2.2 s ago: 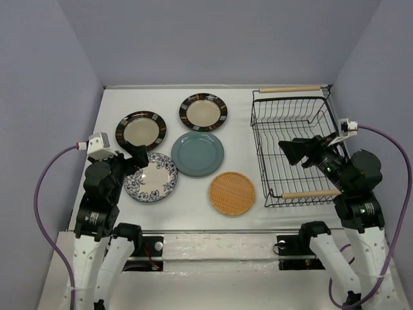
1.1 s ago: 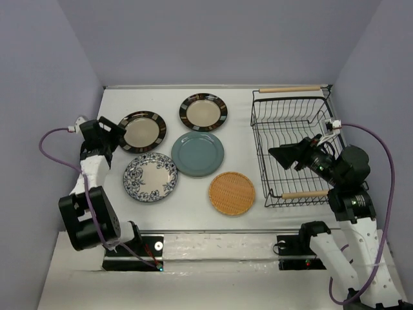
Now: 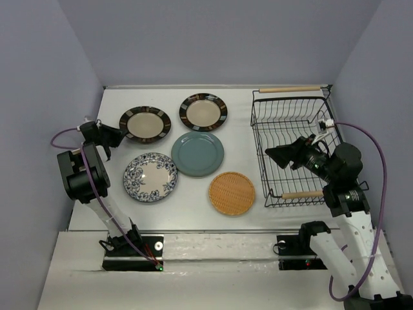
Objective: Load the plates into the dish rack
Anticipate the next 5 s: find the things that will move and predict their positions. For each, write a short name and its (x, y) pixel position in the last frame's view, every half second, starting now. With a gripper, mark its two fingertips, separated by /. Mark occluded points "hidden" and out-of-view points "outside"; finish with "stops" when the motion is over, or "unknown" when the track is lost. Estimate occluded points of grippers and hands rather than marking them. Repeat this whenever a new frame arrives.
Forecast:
beige plate with dark striped rim: (145, 125) (149, 117) (161, 104) (189, 127) (207, 128) (272, 103) (309, 103) (318, 111) (318, 117) (318, 121) (316, 122)
robot's left gripper: (125, 131)/(125, 131) (123, 123)/(123, 123) (139, 113)/(140, 113) (159, 125)/(159, 125) (160, 135)/(169, 135) (166, 147)/(179, 153) (174, 160)/(187, 169) (178, 164)/(191, 174) stops
robot's right gripper: (265, 149)/(274, 147) (243, 147)/(249, 145) (208, 129)/(219, 128) (206, 127)/(214, 126) (218, 132)/(219, 132) (294, 101)/(295, 102) (328, 107)/(330, 107) (332, 108)/(333, 108) (331, 118)/(332, 118) (331, 119)/(332, 119) (328, 121)/(329, 121)

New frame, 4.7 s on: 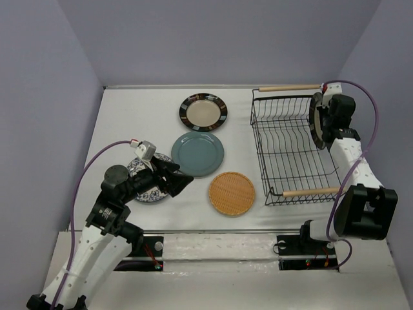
blue floral white plate: (150, 177) (150, 177) (150, 177) (150, 177) (150, 177) (150, 177) (150, 177) (148, 177) (156, 170) (208, 106) (265, 99)
robot's left gripper: (180, 166)/(193, 176) (180, 166)/(193, 176) (180, 166)/(193, 176) (180, 165)/(194, 175) (172, 158)/(188, 165) (137, 142)/(159, 144) (135, 145)/(157, 145) (136, 145)/(158, 146) (137, 146)/(159, 146) stops
robot's right gripper: (331, 118)/(333, 118) (327, 121)/(329, 121) (325, 117)/(329, 116) (320, 110)/(338, 111) (281, 89)/(298, 91) (189, 164)/(202, 161) (176, 182)/(185, 183) (167, 179)/(172, 180) (172, 175)/(172, 175) (228, 109)/(228, 109) (328, 79)/(329, 79)

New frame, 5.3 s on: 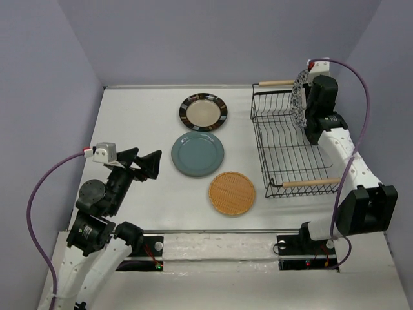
blue floral white plate: (301, 98) (303, 111) (304, 112) (301, 118) stops
robot's left gripper: (138, 147)/(160, 150) (139, 148)/(161, 150) (140, 148)/(161, 151) (140, 148)/(161, 151) (140, 148)/(161, 151) (140, 148)/(162, 151) (145, 147)/(167, 150) (163, 160)/(182, 156) (171, 176)/(185, 166) (180, 162)/(183, 158) (173, 162)/(173, 162)
robot's right gripper: (322, 92)/(323, 92) (321, 103)/(322, 102) (322, 102)/(323, 102) (319, 108)/(319, 108) (317, 107)/(318, 107) (315, 106)/(320, 106) (311, 96)/(330, 96) (301, 80)/(321, 84) (267, 122)/(282, 122) (264, 129)/(278, 129) (258, 133)/(271, 132)

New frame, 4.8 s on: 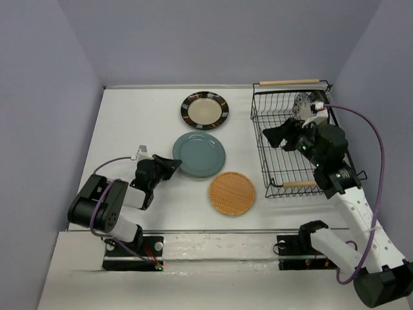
teal plate: (199, 154) (183, 152) (192, 142) (202, 144) (243, 121) (292, 100) (299, 111) (299, 116) (299, 116) (295, 115) (292, 119)
robot's left gripper: (179, 160)/(179, 160) (161, 157)/(161, 157) (167, 147)/(167, 147) (172, 147)/(173, 146) (157, 143)/(173, 143) (153, 152)/(172, 155) (155, 154)/(175, 158) stops
robot's right gripper: (262, 130)/(276, 130) (231, 142)/(243, 139) (216, 147)/(228, 144) (217, 143)/(217, 142) (262, 113)/(263, 113) (305, 100)/(307, 100) (308, 107)/(310, 107) (305, 114)/(307, 114) (309, 113)/(310, 113) (303, 116)/(304, 116) (299, 115)/(303, 115)

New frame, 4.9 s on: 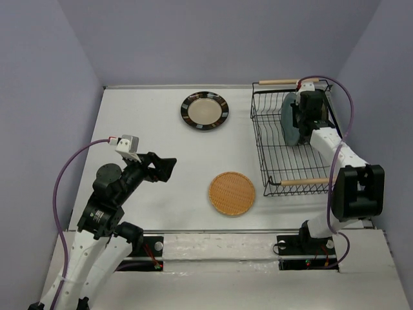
orange woven plate: (232, 193) (232, 193) (232, 193) (232, 193) (232, 193) (234, 192) (217, 165) (208, 148) (212, 148) (228, 118) (270, 99)
robot's left gripper: (156, 155)/(175, 158) (163, 156)/(182, 160) (183, 172)/(198, 174) (197, 189)/(213, 189) (207, 191)/(217, 191) (219, 184)/(219, 184) (197, 164)/(197, 164) (184, 145)/(184, 145) (190, 146)/(190, 146) (175, 138)/(192, 140) (158, 143)/(179, 145)
robot's right gripper: (300, 117)/(302, 117) (294, 110)/(310, 109) (297, 100)/(315, 101) (289, 86)/(309, 88) (277, 100)/(295, 101) (271, 109)/(288, 110) (252, 124)/(266, 120) (231, 143)/(240, 135) (224, 151)/(226, 149) (234, 130)/(234, 130) (292, 93)/(293, 93)

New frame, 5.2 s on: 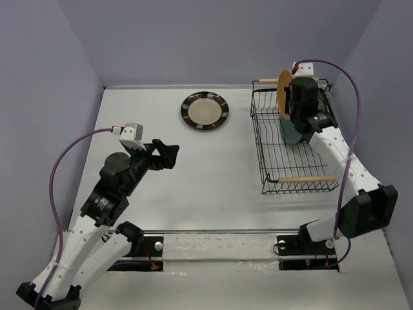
orange woven plate: (285, 94) (285, 109) (279, 117) (277, 119) (279, 120) stops
beige plate with dark striped rim: (205, 110) (205, 110) (205, 110) (205, 110) (205, 110) (205, 110) (205, 110) (203, 110) (197, 117) (214, 121) (222, 126)
robot's left gripper: (156, 144)/(177, 145) (157, 144)/(178, 145) (157, 144)/(178, 145) (160, 145)/(181, 146) (175, 147)/(193, 145) (175, 141)/(188, 131) (188, 123)/(193, 118) (187, 118)/(187, 118) (175, 124)/(175, 124) (189, 128)/(189, 128) (194, 127)/(203, 125)
robot's right gripper: (295, 100)/(296, 100) (293, 115)/(294, 114) (287, 120)/(288, 120) (282, 122)/(287, 121) (278, 113)/(296, 114) (276, 104)/(297, 106) (258, 124)/(277, 124) (254, 128)/(271, 127) (241, 126)/(256, 124) (230, 125)/(243, 123) (239, 120)/(240, 119)

